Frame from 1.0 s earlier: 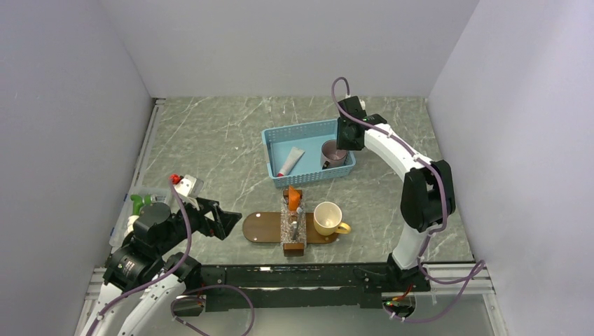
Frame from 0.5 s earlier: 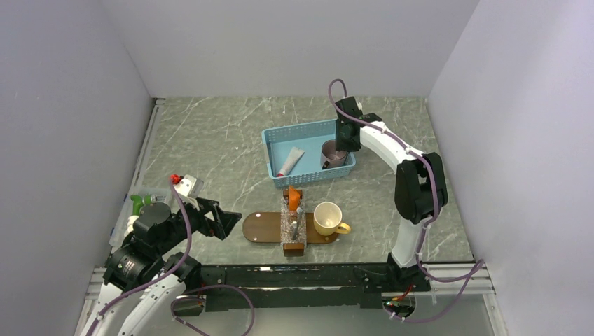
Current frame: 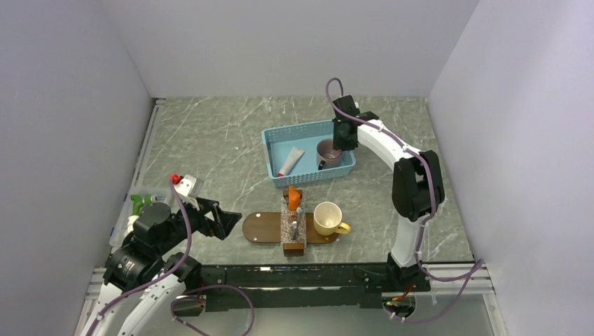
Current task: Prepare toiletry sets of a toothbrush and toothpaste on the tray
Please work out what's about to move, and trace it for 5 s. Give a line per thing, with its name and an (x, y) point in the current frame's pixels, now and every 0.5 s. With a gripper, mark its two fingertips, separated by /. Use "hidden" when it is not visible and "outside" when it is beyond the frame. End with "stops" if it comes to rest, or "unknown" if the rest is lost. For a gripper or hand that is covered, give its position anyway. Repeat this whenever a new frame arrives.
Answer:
purple mug: (329, 154) (326, 153) (324, 150) (320, 136) (306, 135) (282, 151) (267, 162) (259, 167) (257, 169) (253, 183) (251, 193)
robot's left gripper: (219, 202)/(241, 213) (219, 202)/(241, 213) (215, 201)/(239, 211) (212, 178)/(239, 184) (216, 151)/(244, 157) (223, 153)/(249, 157) (234, 158)/(257, 161) (237, 169)/(252, 170) (239, 173)/(249, 173) (237, 183)/(248, 184) (237, 193)/(243, 194)
robot's right gripper: (337, 149)/(342, 149) (337, 151)/(339, 151) (336, 147)/(337, 147) (339, 133)/(340, 133) (321, 128)/(322, 128) (295, 144)/(295, 144) (278, 151)/(279, 150) (270, 157)/(271, 157) (268, 161)/(269, 161) (264, 175)/(265, 174) (262, 185)/(263, 184)

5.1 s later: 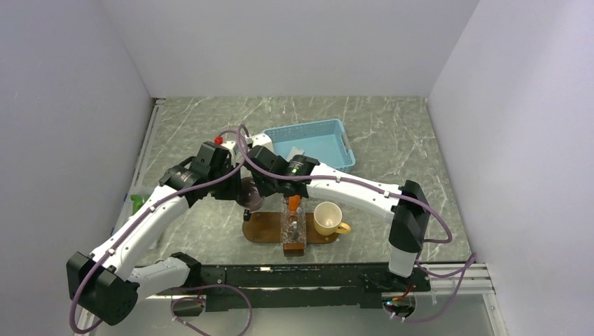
purple mug: (251, 196) (250, 201) (249, 202) (248, 208) (253, 221) (257, 221) stops
robot's left gripper: (237, 195)/(243, 195) (238, 201)/(239, 201) (237, 201)/(239, 202) (234, 206)/(236, 206) (242, 217)/(243, 218) (246, 218)/(248, 219) (250, 217)/(251, 218) (249, 218)/(252, 219) (248, 217)/(255, 220) (246, 203)/(259, 209) (236, 184)/(258, 194)
robot's right gripper: (261, 187)/(262, 186) (250, 188)/(257, 185) (255, 190)/(264, 186) (273, 190)/(287, 184) (301, 193)/(316, 186) (315, 202)/(330, 196) (317, 204)/(332, 198) (317, 205)/(332, 199) (316, 205)/(333, 199) (320, 203)/(339, 196) (324, 188)/(355, 180)

